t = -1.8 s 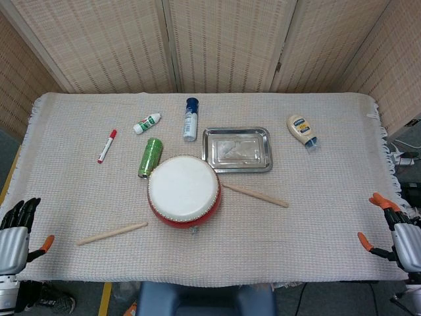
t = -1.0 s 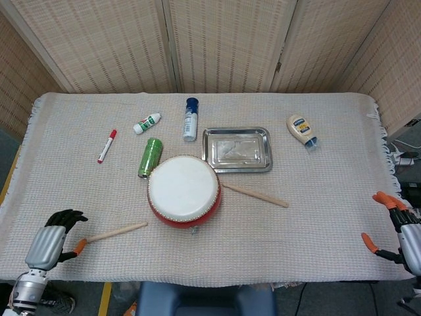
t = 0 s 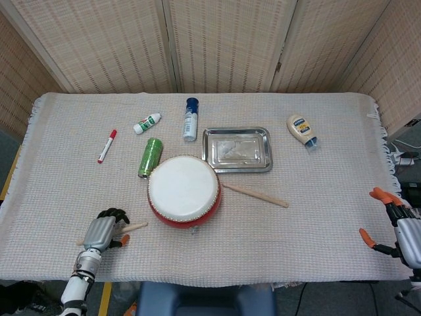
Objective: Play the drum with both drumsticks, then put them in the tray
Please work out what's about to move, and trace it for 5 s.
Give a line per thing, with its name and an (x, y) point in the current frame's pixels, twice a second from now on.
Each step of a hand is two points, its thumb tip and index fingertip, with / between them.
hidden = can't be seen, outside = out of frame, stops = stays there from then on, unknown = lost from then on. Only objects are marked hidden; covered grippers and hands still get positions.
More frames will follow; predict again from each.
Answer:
wooden drumstick: (112, 234) (112, 234) (112, 227) (102, 219) (92, 214) (86, 217) (80, 222) (75, 226) stops
left robot hand: (128, 236)/(129, 223) (126, 232)/(127, 226) (122, 227)/(122, 223) (106, 215)/(109, 211) (87, 206)/(96, 207) (90, 210)/(88, 208) (94, 219)/(88, 218) (98, 225)/(89, 225) (98, 226)/(89, 228) (91, 224)/(84, 226) (86, 222)/(80, 221)
right robot hand: (360, 229)/(370, 193) (361, 230)/(371, 194) (362, 230)/(372, 194) (358, 229)/(368, 192) (359, 229)/(369, 192) (357, 226)/(367, 190) (353, 226)/(362, 188) (350, 226)/(358, 187) (349, 225)/(357, 188) (332, 219)/(338, 191) (282, 205)/(283, 192)

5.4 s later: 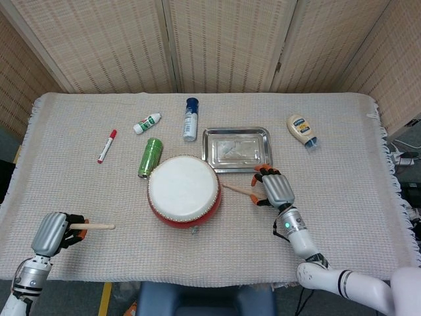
wooden drumstick: (79, 226) (79, 228) (77, 228) (77, 229) (77, 229) (76, 230) (71, 230) stops
wooden drumstick: (256, 195) (256, 195) (256, 195) (256, 195) (256, 195) (256, 196) (254, 193) (265, 189) (274, 191) (280, 189) (283, 189)
left robot hand: (87, 221)/(82, 222) (87, 223)/(83, 224) (86, 224)/(82, 225) (86, 224)/(82, 225) (87, 225)/(82, 225) (85, 225)/(80, 226) (82, 225)/(77, 226) stops
right robot hand: (251, 196)/(253, 185) (243, 193)/(245, 184) (240, 192)/(241, 187) (239, 193)/(240, 187) (239, 193)/(239, 187) (238, 194)/(239, 189) (238, 194)/(239, 190) (256, 187)/(257, 181) (273, 184)/(272, 179) (282, 186)/(278, 179) (279, 191)/(277, 184)

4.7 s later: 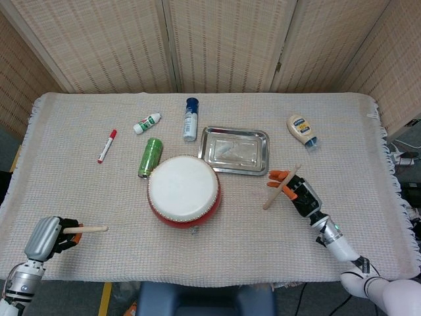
wooden drumstick: (71, 230) (70, 231) (70, 233) (70, 233) (70, 233) (69, 232) (77, 227) (101, 204) (114, 189) (128, 185) (136, 186)
wooden drumstick: (282, 188) (284, 190) (286, 193) (282, 193) (275, 192) (266, 192) (261, 195) (253, 177) (236, 169) (223, 162) (225, 162)
left robot hand: (82, 224)/(76, 226) (81, 225)/(76, 226) (81, 227)/(76, 228) (81, 227)/(77, 228) (81, 228)/(76, 228) (80, 227)/(75, 228) (85, 222)/(81, 223) (100, 201)/(98, 200) (112, 186)/(110, 185) (124, 182)/(123, 180) (131, 183)/(130, 180)
right robot hand: (283, 187)/(279, 178) (277, 194)/(275, 187) (268, 200)/(272, 197) (260, 205)/(270, 202) (252, 206)/(270, 206) (251, 198)/(266, 205) (251, 198)/(265, 204) (248, 178)/(257, 184) (234, 170)/(241, 176) (222, 164)/(228, 169) (223, 164)/(230, 169)

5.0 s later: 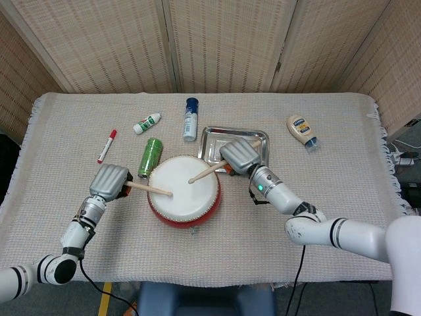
wooden drumstick: (136, 186) (137, 186) (133, 178) (140, 187) (136, 183) (140, 188) (142, 187) (134, 180) (121, 180) (115, 184) (110, 186)
wooden drumstick: (225, 162) (221, 163) (227, 169) (221, 163) (226, 167) (223, 161) (226, 160) (228, 167) (246, 154) (260, 150) (248, 150)
left robot hand: (131, 183)/(130, 180) (133, 183)/(132, 180) (128, 176)/(128, 174) (134, 184)/(133, 182) (131, 180)/(130, 178) (134, 185)/(133, 182) (136, 185)/(135, 182) (129, 178)/(128, 175) (118, 177)/(117, 174) (113, 181)/(111, 179) (109, 183)/(106, 181)
right robot hand: (223, 164)/(230, 169) (220, 165)/(226, 171) (226, 170)/(232, 176) (219, 164)/(226, 170) (224, 168)/(231, 174) (221, 163)/(229, 168) (223, 163)/(230, 168) (226, 169)/(233, 174) (244, 157)/(251, 161) (257, 152)/(263, 156) (247, 153)/(251, 156)

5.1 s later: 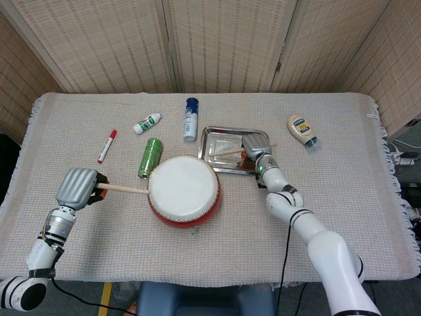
wooden drumstick: (109, 186) (110, 187) (113, 187) (120, 184) (138, 177) (149, 173) (156, 172) (160, 172) (162, 174) (163, 173) (164, 171)
left robot hand: (108, 183)/(105, 181) (109, 184)/(106, 182) (112, 184)/(110, 181) (118, 182)/(116, 179) (132, 175)/(132, 171) (143, 171)/(143, 167) (151, 170)/(151, 166) (155, 170)/(155, 166) (158, 171)/(158, 167) stops
right robot hand: (242, 153)/(247, 156) (237, 159)/(238, 150) (235, 160)/(232, 133) (225, 153)/(215, 125) (210, 166)/(203, 147) (203, 181)/(194, 160) (189, 187)/(181, 166) (179, 187)/(174, 171) (173, 183)/(171, 173) (171, 178)/(171, 172) (171, 176)/(172, 170)

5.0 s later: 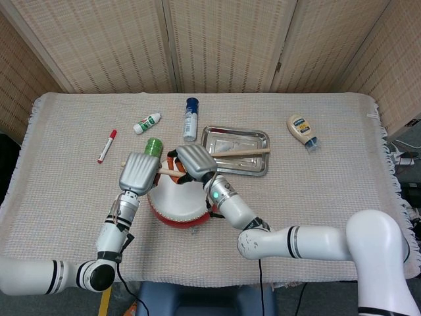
wooden drumstick: (164, 171) (165, 170) (169, 168) (179, 166) (196, 160) (220, 156) (232, 154) (232, 159) (231, 161) stops
left robot hand: (160, 170)/(160, 166) (159, 169)/(156, 152) (155, 169)/(154, 143) (148, 170)/(152, 136) (137, 169)/(141, 132) (124, 169)/(124, 130) (112, 171)/(110, 133) (105, 172)/(102, 134) (102, 173)/(99, 136) (99, 175)/(95, 137) (91, 179)/(84, 142)
right robot hand: (171, 176)/(172, 170) (172, 174)/(173, 169) (176, 173)/(177, 167) (186, 171)/(186, 164) (204, 166)/(204, 159) (226, 161)/(228, 154) (237, 159)/(238, 153) (237, 163)/(237, 157) (236, 165)/(236, 158) (243, 165)/(240, 151) (257, 165)/(252, 144)

